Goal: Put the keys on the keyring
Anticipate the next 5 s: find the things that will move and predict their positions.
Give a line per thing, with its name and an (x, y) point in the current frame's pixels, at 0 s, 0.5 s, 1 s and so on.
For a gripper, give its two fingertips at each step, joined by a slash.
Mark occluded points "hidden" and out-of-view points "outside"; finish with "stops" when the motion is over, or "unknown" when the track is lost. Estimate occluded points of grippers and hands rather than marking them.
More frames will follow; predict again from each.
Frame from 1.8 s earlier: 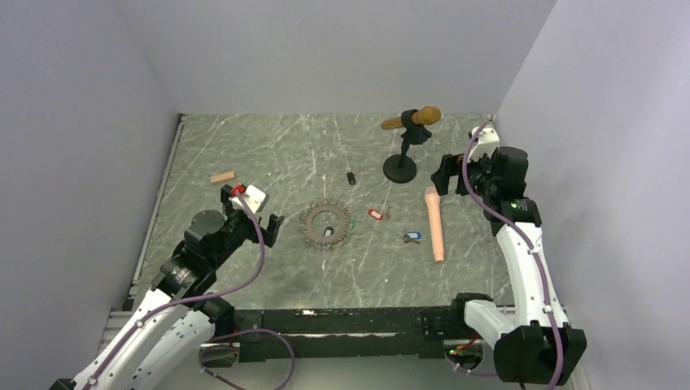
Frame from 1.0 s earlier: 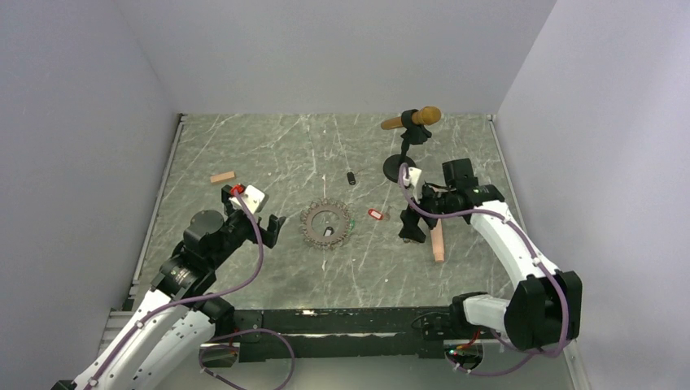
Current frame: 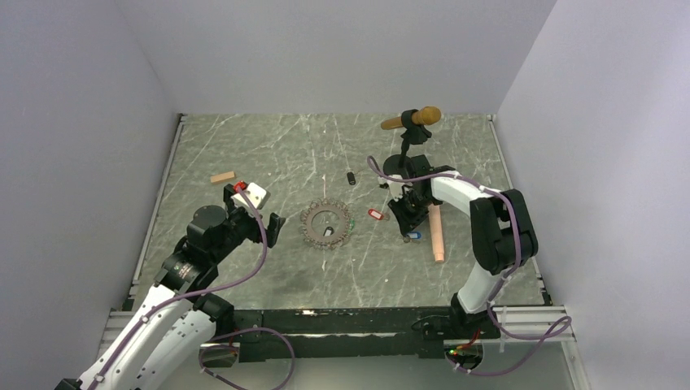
key with blue tag: (412, 236) (411, 235) (382, 220) (354, 223) (337, 227) (329, 228) stops
robot's left gripper: (255, 199)/(284, 218) (259, 199)/(286, 219) (301, 200)/(314, 229) (324, 216)/(327, 233) (326, 219)/(328, 229) (324, 217)/(326, 225) (327, 224)/(328, 228) (328, 227)/(328, 227) (327, 219)/(327, 219) (323, 226)/(323, 226) (323, 227)/(323, 227)
robot's right gripper: (403, 234)/(405, 231) (402, 231)/(402, 231) (380, 200)/(380, 200) (350, 222)/(350, 222) (338, 217)/(338, 217) (330, 225)/(330, 225) (328, 225)/(328, 225) (328, 226)/(328, 226) (329, 225)/(328, 218) (328, 231)/(327, 225) (324, 227)/(324, 227)

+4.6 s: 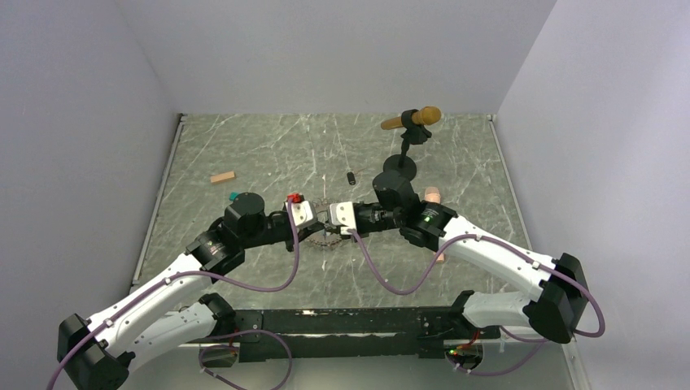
robot's left gripper: (324, 226)/(324, 226) (323, 227)/(323, 227) (304, 202)/(318, 228) (310, 209)/(314, 218) (315, 212)/(319, 225) (316, 214)/(318, 221) (318, 219)/(318, 219) (322, 223)/(322, 223) (320, 229)/(320, 229) (320, 229)/(320, 229) (304, 211)/(312, 232)
robot's right gripper: (326, 230)/(325, 224) (324, 227)/(324, 227) (325, 222)/(325, 222) (326, 215)/(326, 215) (323, 212)/(323, 212) (320, 217)/(320, 217) (320, 219)/(320, 219) (322, 230)/(321, 224) (321, 232)/(321, 229) (321, 230)/(321, 229) (334, 232)/(334, 232)

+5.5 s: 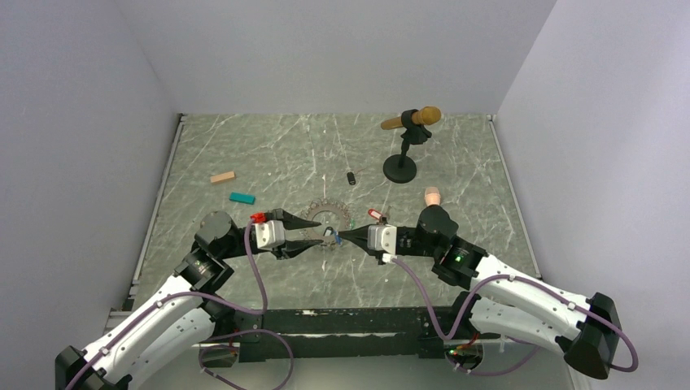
robot's left gripper: (320, 224)/(323, 239) (323, 227)/(324, 239) (325, 230)/(326, 237) (327, 235)/(328, 238) (327, 236)/(327, 236) (326, 234)/(326, 234) (327, 237)/(327, 237) (323, 232)/(323, 232) stops
robot's right gripper: (338, 233)/(338, 233) (331, 233)/(331, 233) (329, 235)/(329, 235) (329, 235)/(329, 235) (328, 237)/(328, 236) (329, 242)/(329, 235) (328, 238)/(328, 232) (329, 237)/(328, 232) (326, 239)/(325, 233) stops

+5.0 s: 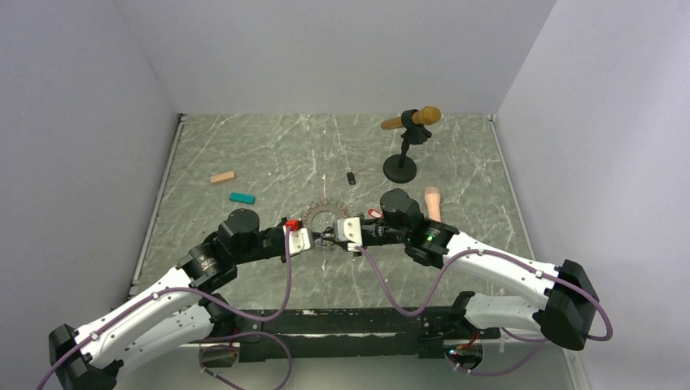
key with blue tag: (322, 240) (324, 241) (329, 233) (333, 235) (330, 236) (329, 237) (329, 237) (329, 237) (325, 263) (311, 286) (310, 287)
robot's left gripper: (320, 235)/(320, 235) (320, 235)/(320, 236) (293, 205)/(304, 225) (313, 216)/(316, 228) (321, 223)/(321, 232) (326, 229)/(327, 236) (327, 226)/(327, 230) (328, 230)/(328, 230) (327, 230)/(327, 230) (326, 230)/(326, 230) (307, 213)/(315, 226)
robot's right gripper: (323, 237)/(322, 234) (322, 235)/(322, 235) (331, 230)/(331, 230) (335, 232)/(335, 232) (333, 230)/(333, 230) (332, 231)/(332, 231) (331, 231)/(331, 231) (330, 231)/(330, 231) (329, 232)/(329, 230) (329, 234)/(329, 231) (346, 214)/(347, 210)

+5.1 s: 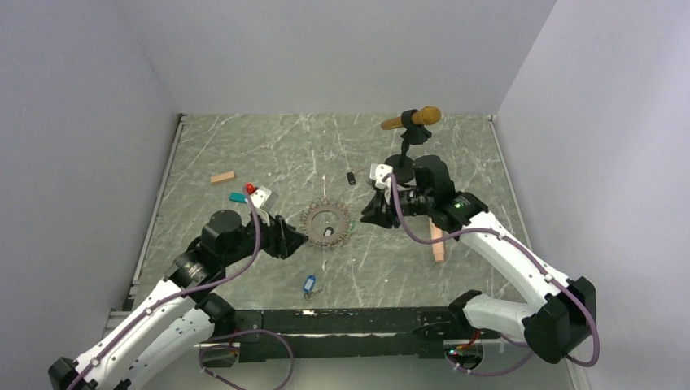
key with blue tag: (310, 287) (310, 287) (310, 287) (310, 287) (310, 287) (310, 287) hidden hidden hidden (350, 266) (336, 282)
robot's left gripper: (296, 230)/(307, 237) (302, 281)/(310, 284) (304, 284)/(311, 286) (307, 289)/(313, 291) (304, 289)/(311, 292) (306, 290)/(309, 291) (308, 285)/(308, 285) (324, 269)/(324, 269) (347, 255)/(347, 255) stops
robot's right gripper: (361, 219)/(362, 213) (383, 237)/(385, 230) (386, 241)/(388, 233) (387, 240)/(388, 232) (386, 239)/(388, 232) (385, 240)/(387, 232) (385, 240)/(386, 233) (376, 268)/(371, 255) (361, 261)/(355, 249) stops

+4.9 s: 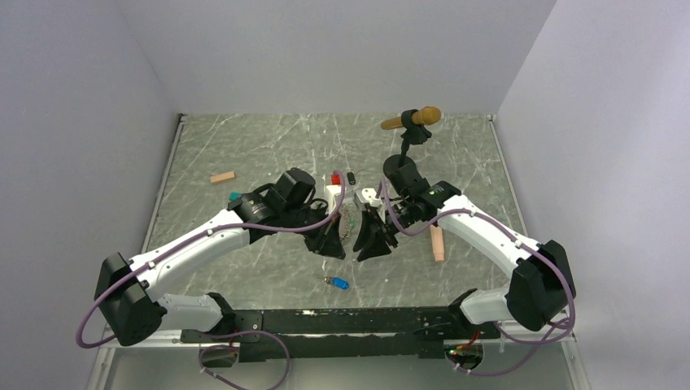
key with blue tag: (336, 282) (336, 282) hidden hidden (342, 283) hidden (337, 251) stops
robot's left gripper: (345, 257)/(345, 257) (300, 252)/(318, 265) (275, 235)/(300, 244) (271, 233)/(297, 240) (271, 233)/(295, 240) (300, 240)/(312, 252) (325, 242)/(329, 253) (335, 245)/(338, 253) stops
robot's right gripper: (356, 260)/(353, 252) (350, 291)/(343, 279) (336, 288)/(331, 281) (335, 286)/(331, 280) (331, 283)/(331, 283) (333, 260)/(333, 260) (338, 242)/(338, 242) stops

